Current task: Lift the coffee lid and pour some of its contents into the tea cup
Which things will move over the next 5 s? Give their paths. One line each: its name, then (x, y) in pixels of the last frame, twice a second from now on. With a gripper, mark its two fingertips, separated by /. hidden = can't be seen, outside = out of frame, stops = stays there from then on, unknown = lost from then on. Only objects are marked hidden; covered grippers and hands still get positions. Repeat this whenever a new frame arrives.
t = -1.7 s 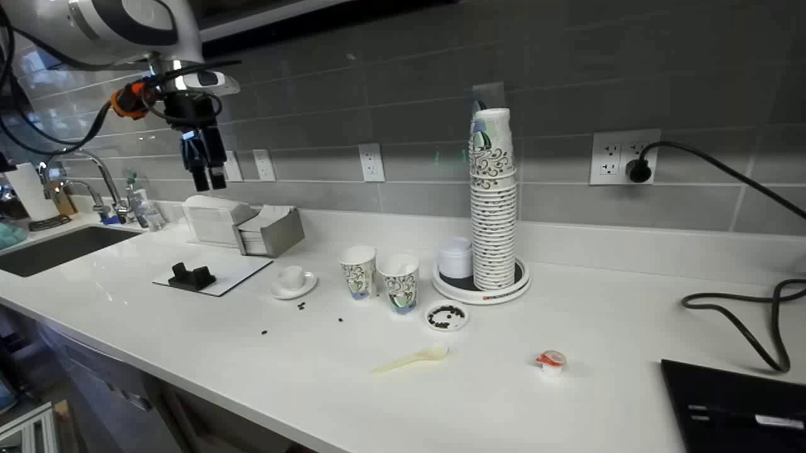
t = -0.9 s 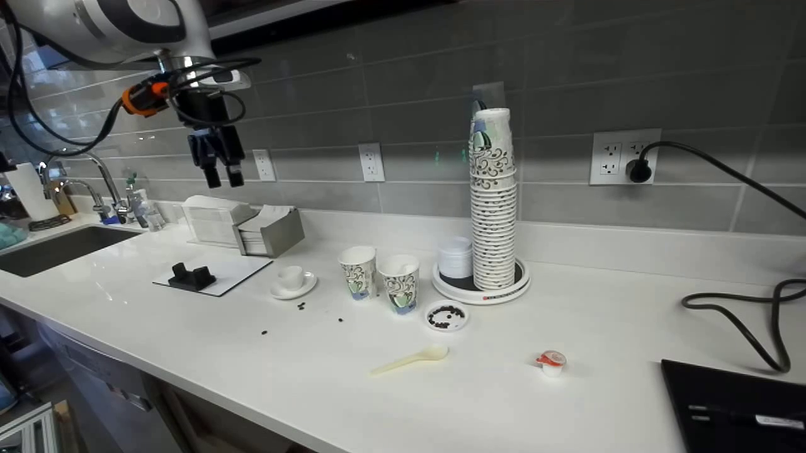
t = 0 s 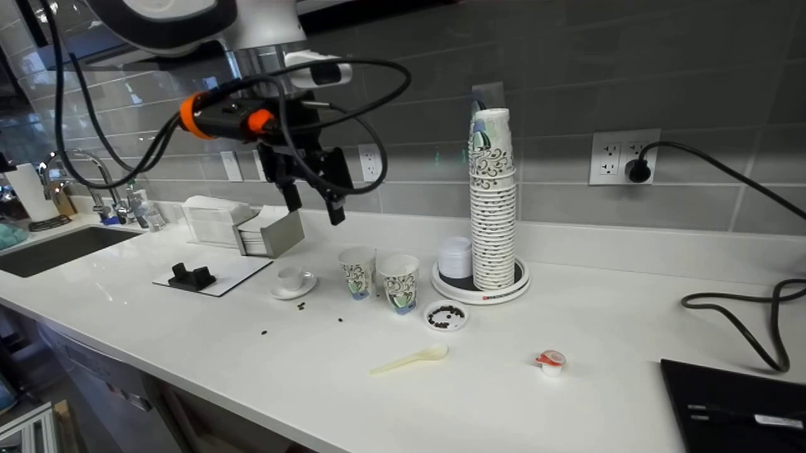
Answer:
gripper: (337, 222)/(298, 210) (359, 229)/(320, 214) (359, 229)/(320, 214) (395, 231)/(360, 213) (455, 253)/(418, 232) (476, 290)/(437, 270) (482, 289)/(442, 269) (474, 306)/(437, 285) (475, 322)/(446, 304) (474, 327)/(464, 320) (471, 325)/(466, 321)

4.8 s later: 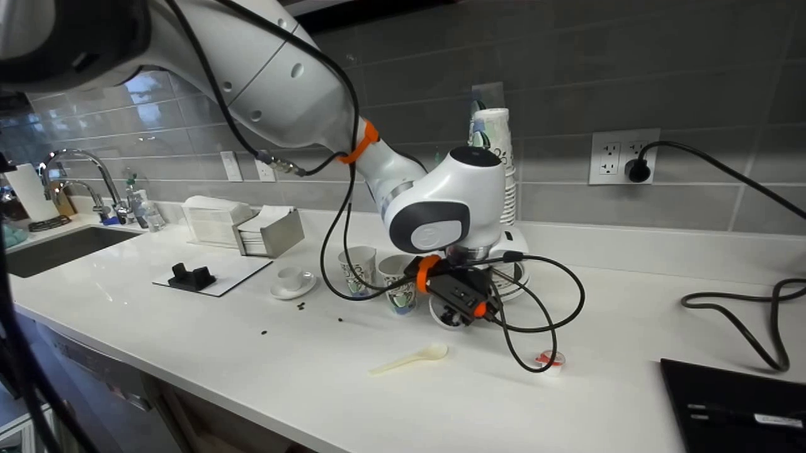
white plastic coffee lid: (448, 310) (447, 310) (446, 311) (445, 312) (445, 312) (445, 312) (445, 312) (445, 313) (442, 310) (438, 306) (427, 301)
gripper: (468, 324)/(468, 323) (472, 326)/(465, 322) (471, 322)/(462, 316) (466, 321)/(456, 314) (466, 321)/(459, 317) (466, 323)/(461, 320) (464, 321)/(463, 320) (464, 321)/(463, 320) (461, 316)/(461, 316) (459, 309)/(459, 309) (451, 308)/(450, 307)

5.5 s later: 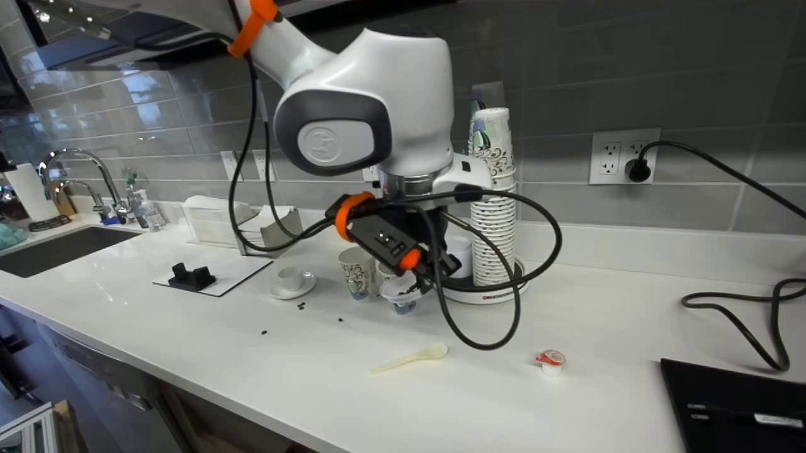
white plastic coffee lid: (402, 288) (361, 261) (331, 245) (313, 247) (305, 252) (300, 253) (296, 254) stops
gripper: (427, 292)/(427, 292) (380, 256)/(379, 256) (348, 236)/(348, 236) (331, 241)/(330, 241) (321, 245)/(320, 245) (321, 245)/(320, 245) (314, 248)/(313, 248) (313, 246)/(313, 246) (316, 246)/(315, 246) (311, 245)/(310, 245) (310, 244)/(309, 244)

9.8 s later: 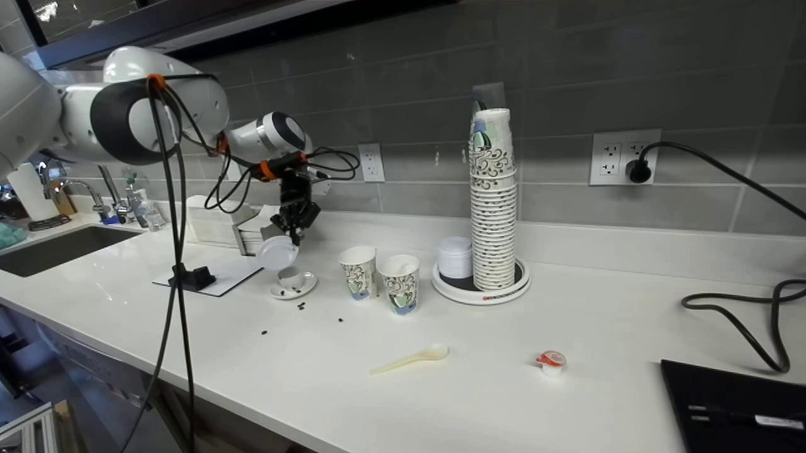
white plastic coffee lid: (276, 253) (281, 254) (281, 255) (276, 254) (283, 255) (289, 255) (303, 253) (325, 247) (338, 247) (336, 255) (331, 259)
gripper: (296, 244)/(295, 244) (300, 245)/(299, 246) (299, 247)/(299, 248) (294, 247)/(293, 247) (293, 248)/(293, 249) (298, 247)/(297, 247) (319, 246)/(318, 246) (340, 235)/(339, 235) (351, 240)/(351, 240) (348, 248)/(348, 248) (348, 254)/(339, 255)

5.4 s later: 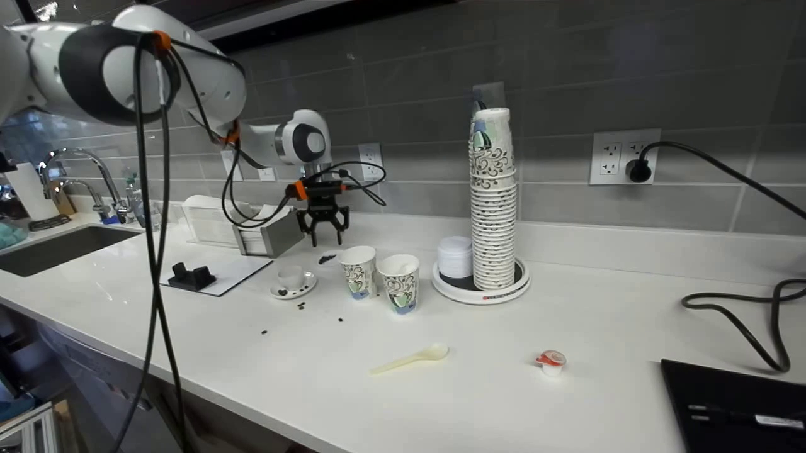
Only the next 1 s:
gripper: (341, 245)/(319, 247) (320, 233)/(294, 235) (275, 237)/(260, 239)

